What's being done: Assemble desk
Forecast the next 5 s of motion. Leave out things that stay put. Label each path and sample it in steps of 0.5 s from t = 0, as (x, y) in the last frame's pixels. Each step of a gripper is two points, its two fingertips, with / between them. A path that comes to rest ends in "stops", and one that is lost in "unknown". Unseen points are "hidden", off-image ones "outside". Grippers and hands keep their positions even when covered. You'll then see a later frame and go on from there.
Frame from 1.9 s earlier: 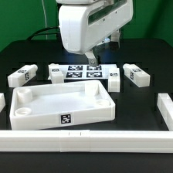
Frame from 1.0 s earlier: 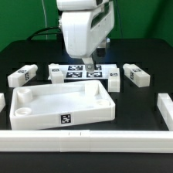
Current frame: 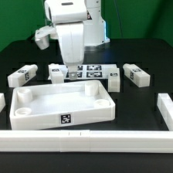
white square tabletop: (62, 104) (62, 104) (61, 104) (61, 105) (60, 106) (61, 107) (84, 109) (102, 112) (106, 114) (110, 115) (110, 115)
gripper: (73, 77)/(70, 68) (71, 80)/(69, 69) (69, 97)/(67, 85) (69, 97)/(67, 89) (68, 93)/(68, 92) (69, 93)/(69, 92) (94, 96)/(94, 95) (112, 100)/(112, 99) (118, 102)/(118, 101) (116, 104)/(116, 100) (114, 104)/(112, 91)

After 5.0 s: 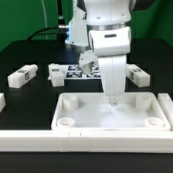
gripper: (114, 104)/(112, 91) (121, 84)/(124, 75) (137, 81)/(142, 73) (131, 81)/(145, 73) (130, 78)/(155, 72) (139, 72)/(164, 68) (138, 72)/(162, 67) (134, 68)/(158, 65) (132, 72)/(155, 68) (133, 78)/(155, 75) (133, 82)/(154, 78)

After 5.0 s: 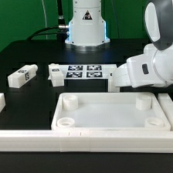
white table leg: (137, 75) (138, 75) (140, 63) (141, 55) (143, 53) (147, 49) (151, 54) (155, 59) (157, 62) (160, 72) (161, 78)
gripper: (133, 82)/(154, 78) (139, 81)/(149, 79) (142, 72)/(152, 70) (141, 60)/(153, 58) (142, 56)/(154, 54) (145, 44)/(158, 42) (148, 42)/(162, 39) (150, 41)/(165, 39) (151, 42)/(166, 40) (155, 49)/(171, 47) (155, 54)/(171, 52)

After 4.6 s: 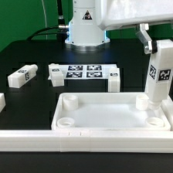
white table leg: (161, 74) (161, 79) (161, 85) (161, 91) (161, 94) stops
gripper: (155, 52)/(171, 50) (155, 55)/(171, 52) (156, 62)/(171, 60) (156, 68)/(171, 65) (156, 72)/(171, 70) (155, 73)/(171, 71) (146, 75)/outside (147, 66)/outside (148, 66)/outside (148, 71)/outside (148, 73)/outside

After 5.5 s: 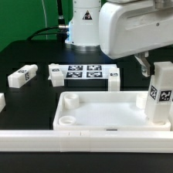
white square tabletop: (111, 114) (111, 114) (114, 112) stops
gripper: (151, 74)/outside (157, 72)/(171, 68) (155, 71)/outside (153, 71)/(171, 71) (158, 69)/(171, 72) (154, 68)/outside (149, 70)/outside (149, 73)/outside (152, 76)/outside (156, 77)/outside (161, 75)/outside

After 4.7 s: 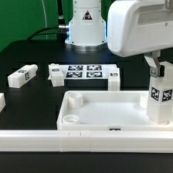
white table leg: (161, 95) (160, 95) (160, 95) (160, 96) (161, 97) (161, 98) stops
gripper: (161, 75)/outside (159, 75)/outside (152, 75)/(171, 75) (151, 75)/(167, 77) (152, 74)/(165, 77) (144, 73)/outside (144, 78)/outside (146, 80)/outside (155, 79)/outside (154, 79)/(171, 77) (154, 78)/(171, 79)

